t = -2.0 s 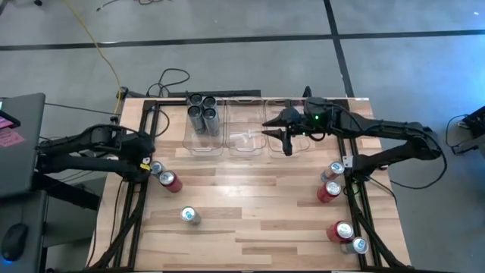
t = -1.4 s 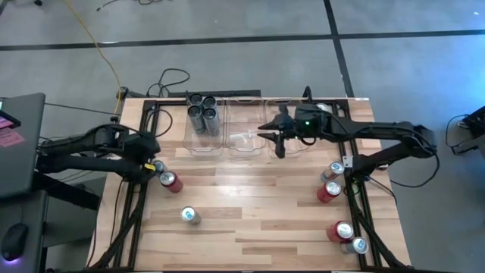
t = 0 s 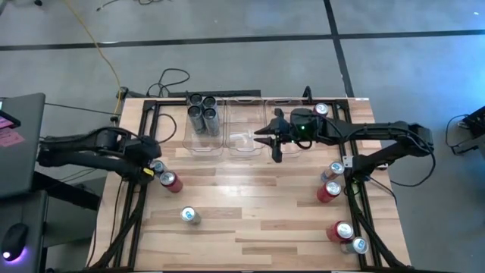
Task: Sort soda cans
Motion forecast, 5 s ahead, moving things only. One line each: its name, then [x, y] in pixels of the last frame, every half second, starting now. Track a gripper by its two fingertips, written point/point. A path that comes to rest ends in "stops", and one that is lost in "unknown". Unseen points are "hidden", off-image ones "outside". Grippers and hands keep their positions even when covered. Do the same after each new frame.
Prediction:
slim silver and blue can: [159, 169] [161, 167] [164, 167] [164, 168] [167, 167] [170, 166] [174, 165] [192, 165] [217, 167] [227, 174] [230, 174]
robot's left gripper: [157, 158]/[159, 173] [157, 157]/[161, 171] [165, 156]/[169, 166] [166, 156]/[170, 168] [156, 155]/[162, 169] [153, 157]/[158, 169] [165, 156]/[169, 167] [188, 153]/[190, 165] [215, 157]/[214, 169] [227, 164]/[225, 176] [230, 164]/[227, 176]
robot's right gripper: [254, 140]/[254, 133] [253, 139]/[254, 132] [251, 138]/[252, 132] [252, 140]/[252, 133] [252, 140]/[253, 133] [252, 140]/[253, 133] [261, 136]/[262, 129] [270, 155]/[271, 148] [266, 175]/[267, 169] [249, 174]/[249, 167] [237, 170]/[237, 161]

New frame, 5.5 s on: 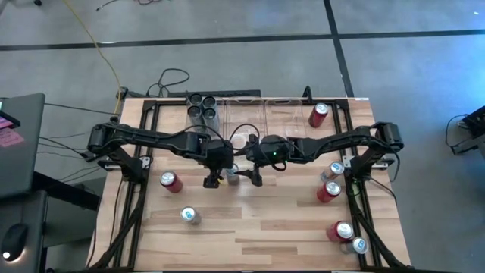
slim silver and blue can: [233, 174] [233, 174] [233, 174] [233, 174] [232, 171] [233, 158] [234, 144] [236, 130] [238, 116] stops
robot's left gripper: [226, 162]/[223, 179] [221, 153]/[220, 172] [224, 143]/[225, 164] [220, 139]/[223, 158] [201, 126]/[206, 145] [198, 125]/[204, 144] [198, 125]/[204, 144] [198, 126]/[204, 145] [198, 125]/[204, 145] [198, 126]/[204, 145] [201, 137]/[203, 157]
robot's right gripper: [234, 173]/[233, 155] [232, 175]/[233, 155] [229, 178]/[230, 158] [228, 178]/[228, 162] [227, 175]/[227, 164] [225, 171]/[225, 159] [235, 123]/[237, 112] [231, 108]/[235, 100] [232, 110]/[237, 102] [231, 112]/[238, 99] [241, 113]/[248, 98]

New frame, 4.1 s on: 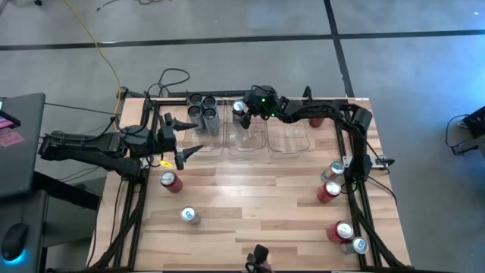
slim silver and blue can: [191, 215] [191, 215] [191, 215] [191, 215] [191, 215] [192, 214] [199, 207] [221, 190] [230, 182] stops
robot's left gripper: [198, 126]/[204, 145] [198, 126]/[204, 145] [200, 142]/[201, 163] [190, 182]/[183, 203] [191, 201]/[185, 220] [193, 203]/[188, 222] [204, 197]/[201, 211] [225, 183]/[223, 196] [230, 172]/[230, 187] [229, 169]/[227, 188] [225, 170]/[224, 188]
robot's right gripper: [232, 110]/[237, 101] [231, 112]/[239, 99] [243, 121]/[249, 105] [246, 159]/[248, 139] [249, 167]/[250, 147] [249, 168]/[251, 147] [251, 170]/[252, 150] [252, 177]/[253, 157] [241, 183]/[241, 163] [231, 178]/[231, 157] [227, 182]/[227, 163]

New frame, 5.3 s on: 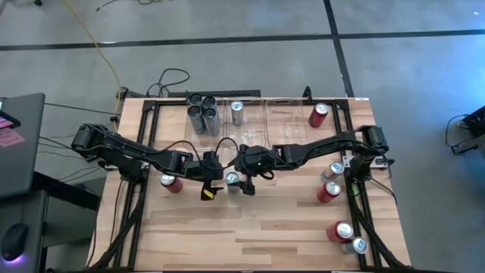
slim silver and blue can: [233, 183] [233, 183] [233, 183] [233, 183] [233, 183] [236, 178] [245, 145] [249, 122] [249, 117] stops
robot's left gripper: [225, 170]/[224, 188] [224, 170]/[224, 188] [224, 170]/[224, 188] [224, 170]/[224, 188] [223, 163]/[224, 180] [215, 154]/[218, 172] [212, 151]/[216, 169] [212, 150]/[215, 168] [209, 154]/[212, 173] [209, 155]/[212, 173] [212, 149]/[216, 167]
robot's right gripper: [228, 185]/[228, 165] [230, 188]/[229, 168] [231, 188]/[230, 170] [231, 185]/[230, 172] [232, 184]/[231, 174] [235, 180]/[235, 170] [247, 152]/[247, 140] [251, 109]/[255, 101] [246, 111]/[250, 104] [245, 111]/[252, 98] [277, 119]/[285, 104]

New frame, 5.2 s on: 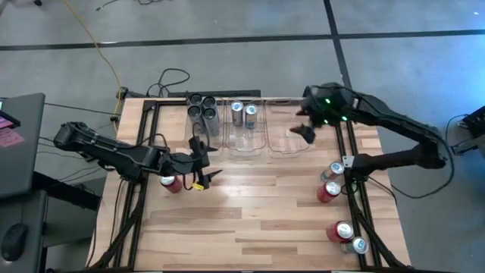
robot's left gripper: [219, 150]/[223, 169] [229, 143]/[233, 162] [216, 123]/[224, 141] [196, 109]/[206, 125] stops
robot's right gripper: [290, 131]/[296, 116] [320, 146]/[334, 136] [326, 150]/[342, 144] [322, 164]/[340, 158] [316, 167]/[333, 158] [308, 159]/[324, 152] [323, 141]/[339, 136] [328, 161]/[346, 156] [329, 172]/[346, 166] [325, 170]/[342, 165] [328, 170]/[339, 167]

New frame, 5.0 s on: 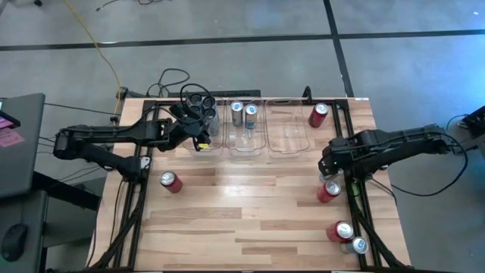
slim silver and blue can: [330, 172] [319, 172] [292, 162] [263, 140] [243, 121] [239, 122] [239, 125] [239, 128] [242, 130] [250, 135] [245, 139]
robot's left gripper: [198, 107]/[209, 122] [196, 108]/[208, 122] [192, 106]/[205, 120] [192, 106]/[205, 120] [192, 106]/[205, 120] [191, 107]/[204, 120] [191, 107]/[204, 121] [191, 107]/[204, 121] [191, 107]/[204, 121] [191, 107]/[204, 121] [186, 110]/[198, 124]
robot's right gripper: [328, 170]/[339, 167] [321, 170]/[330, 166] [296, 162]/[304, 155] [263, 133]/[270, 124] [248, 128]/[252, 117] [243, 126]/[244, 116] [241, 128]/[243, 118] [241, 129]/[243, 119] [240, 132]/[241, 119] [242, 132]/[244, 119] [249, 140]/[250, 127]

